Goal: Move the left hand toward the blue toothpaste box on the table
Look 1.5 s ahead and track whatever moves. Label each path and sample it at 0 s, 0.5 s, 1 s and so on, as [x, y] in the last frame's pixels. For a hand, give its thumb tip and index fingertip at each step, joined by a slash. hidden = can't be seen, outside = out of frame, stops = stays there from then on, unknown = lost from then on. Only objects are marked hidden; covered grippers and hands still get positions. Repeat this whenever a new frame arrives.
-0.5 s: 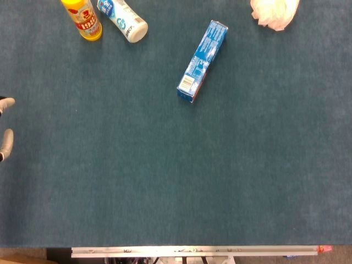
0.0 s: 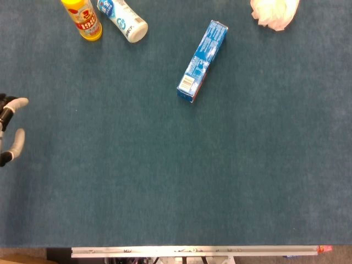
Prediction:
left robot hand: [21, 130]/[27, 101] [71, 138]/[82, 98] [115, 150]/[137, 117] [119, 148]/[137, 113]

